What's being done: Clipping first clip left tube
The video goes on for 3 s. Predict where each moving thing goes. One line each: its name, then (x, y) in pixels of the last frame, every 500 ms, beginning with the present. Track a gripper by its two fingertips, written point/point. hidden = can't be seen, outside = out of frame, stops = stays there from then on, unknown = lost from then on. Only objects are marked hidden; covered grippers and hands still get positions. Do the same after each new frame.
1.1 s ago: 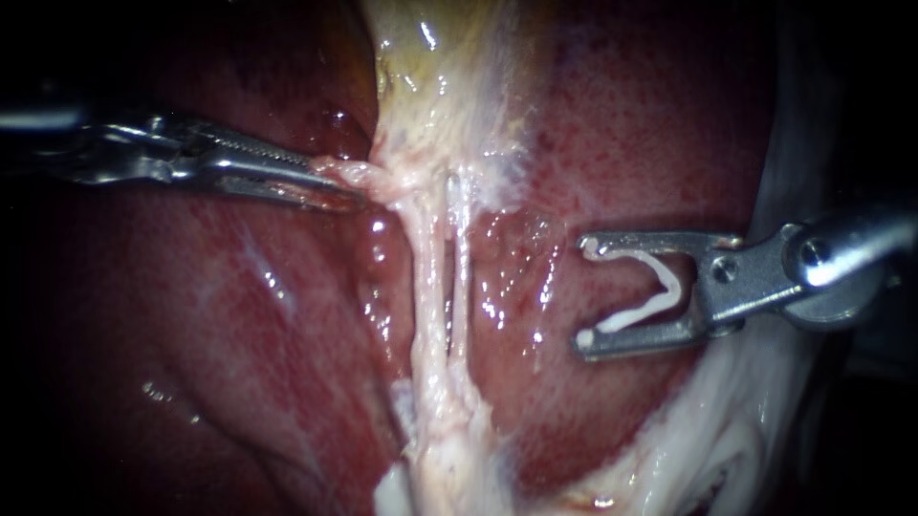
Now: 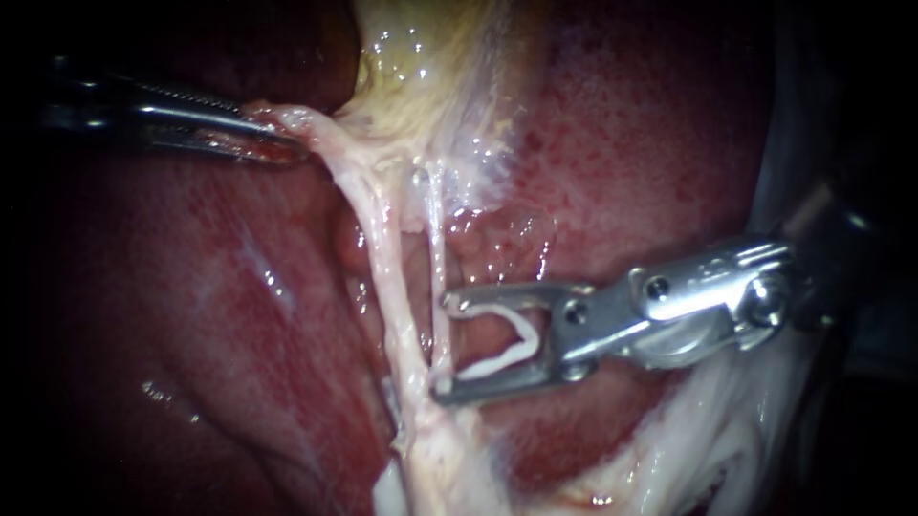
white surgical clip: (492, 341) (460, 363) (429, 384) (397, 406) (391, 421) (388, 408) (384, 390)
right gripper: (446, 301)/(435, 393) (413, 324)/(404, 413) (380, 347)/(373, 434) (347, 370)/(343, 454) (337, 397)/(335, 459) (333, 400)/(336, 423) (328, 384)/(330, 403)

